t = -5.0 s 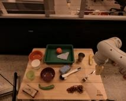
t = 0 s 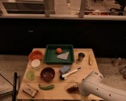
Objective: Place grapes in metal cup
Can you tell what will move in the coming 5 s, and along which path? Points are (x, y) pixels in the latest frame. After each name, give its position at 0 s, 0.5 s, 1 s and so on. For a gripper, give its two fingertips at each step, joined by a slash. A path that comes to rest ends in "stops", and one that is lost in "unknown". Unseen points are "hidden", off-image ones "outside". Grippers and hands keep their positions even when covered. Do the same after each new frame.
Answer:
bunch of dark red grapes: (75, 89) (75, 89) (75, 89) (75, 89) (75, 89) (75, 89) (76, 88) (76, 86) (77, 84) (78, 81) (79, 79)
robot's right gripper: (82, 100)/(77, 83) (81, 100)/(77, 83) (82, 99)/(78, 82) (83, 97)/(79, 81) (81, 95)/(77, 80) (78, 91)/(76, 84) (77, 88)/(77, 87) (78, 87)/(78, 86) (81, 84)/(80, 83) (80, 82)/(80, 81) (81, 78)/(80, 77)

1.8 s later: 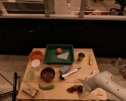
bunch of dark red grapes: (75, 89) (75, 89) (75, 89) (76, 87) (77, 85) (78, 82) (78, 80) (78, 78) (77, 76) (76, 74) (75, 72)
robot's right gripper: (82, 96)/(78, 80) (79, 93)/(76, 82) (77, 89)/(76, 87) (78, 88)/(78, 87) (80, 86)/(79, 85) (82, 83)/(81, 82) (80, 78)/(80, 77) (80, 76)/(80, 75) (80, 72)/(80, 72) (79, 69)/(79, 68) (79, 67)/(79, 66)

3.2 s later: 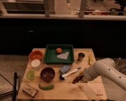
bunch of dark red grapes: (79, 79) (78, 77) (77, 75) (76, 73) (75, 71) (74, 70) (73, 68) (72, 66) (71, 64) (70, 62) (69, 60)
robot's right gripper: (81, 78)/(80, 77) (80, 74)/(80, 73) (80, 72)/(80, 71) (79, 68)/(79, 68) (78, 66)/(78, 65) (75, 64)/(74, 64) (71, 63)/(71, 63) (68, 62)/(68, 61) (69, 60)/(69, 59) (70, 59)/(69, 59) (71, 59)/(70, 58)

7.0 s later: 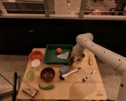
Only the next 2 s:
bunch of dark red grapes: (71, 61) (73, 59) (77, 56) (79, 54) (81, 52)
robot's right gripper: (73, 59)/(73, 58) (75, 57)/(75, 56) (78, 55)/(78, 54) (80, 53)/(80, 52) (83, 51)/(83, 50)

